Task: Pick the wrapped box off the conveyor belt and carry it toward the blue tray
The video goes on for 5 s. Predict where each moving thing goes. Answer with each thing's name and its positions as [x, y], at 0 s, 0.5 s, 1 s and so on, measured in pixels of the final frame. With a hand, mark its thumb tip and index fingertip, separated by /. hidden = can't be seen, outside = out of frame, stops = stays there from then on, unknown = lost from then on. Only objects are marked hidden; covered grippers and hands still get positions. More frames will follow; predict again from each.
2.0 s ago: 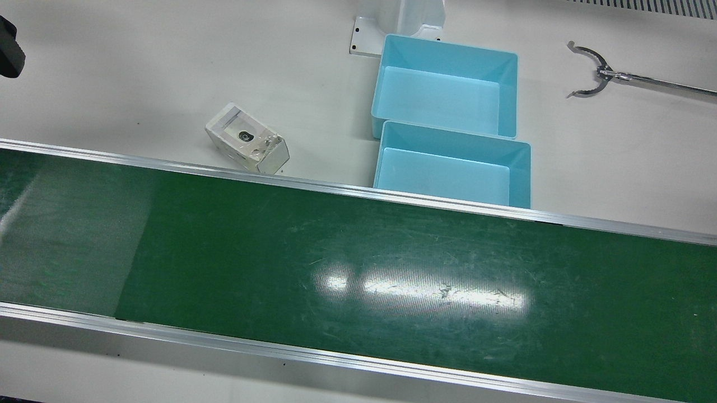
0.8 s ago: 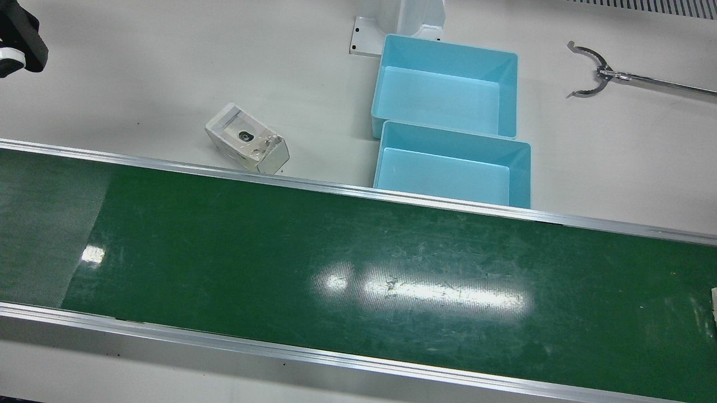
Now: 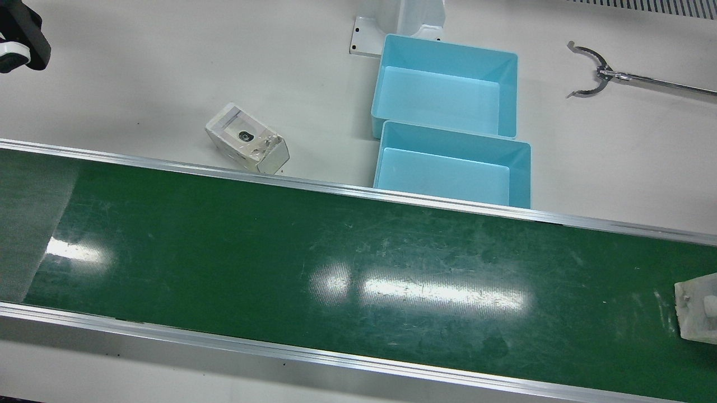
plastic-wrapped white box: [708, 307] [701, 301] [688, 297] [673, 293] [657, 289] [633, 286] [609, 282] [583, 278] [556, 275] [527, 270] [499, 266]
white five-fingered robot hand: outside outside outside outside outside outside [151, 107]/[87, 313] [182, 131]/[120, 324] [224, 162]/[163, 337] [261, 160]/[211, 335] [304, 161]/[261, 305]

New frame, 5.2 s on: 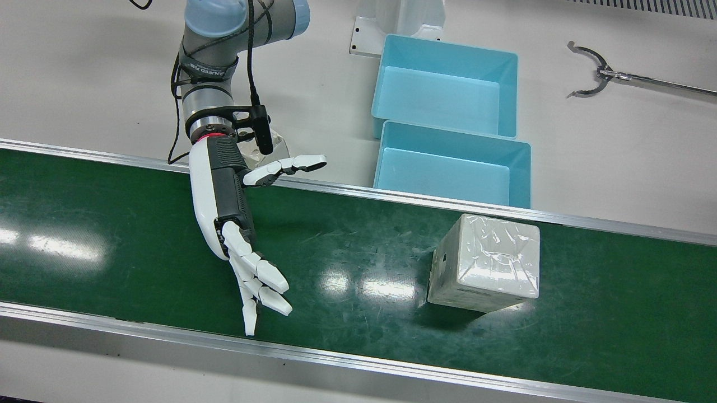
plastic-wrapped white box: [485, 264] [458, 260] [431, 256] [404, 252] [375, 248] [346, 243] [331, 226] [343, 186] [355, 146] [413, 103] [474, 60]
white five-fingered robot hand: [325, 161]/[286, 289] [326, 168]/[288, 295] [328, 175]/[290, 302] [331, 180]/[293, 306] [337, 178]/[302, 303] [343, 177]/[312, 300] [349, 163]/[323, 281] [354, 128]/[338, 235] [359, 92]/[353, 188] [398, 55]/[415, 134] [438, 18]/[480, 79]

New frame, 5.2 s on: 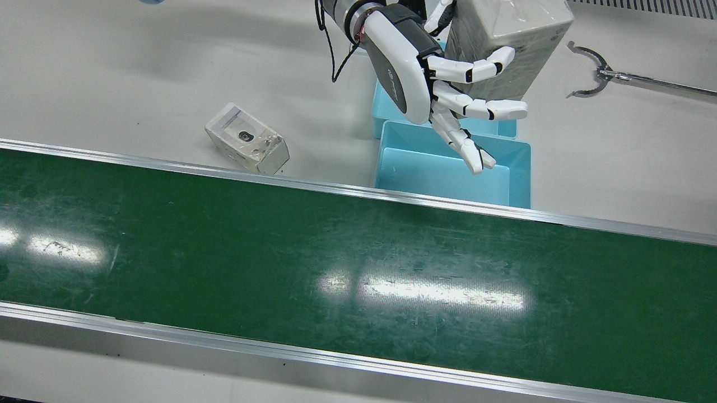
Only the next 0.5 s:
plastic-wrapped white box: [504, 39] [411, 160]
white five-fingered robot hand: [458, 0]/[512, 53] [467, 0]/[523, 76]

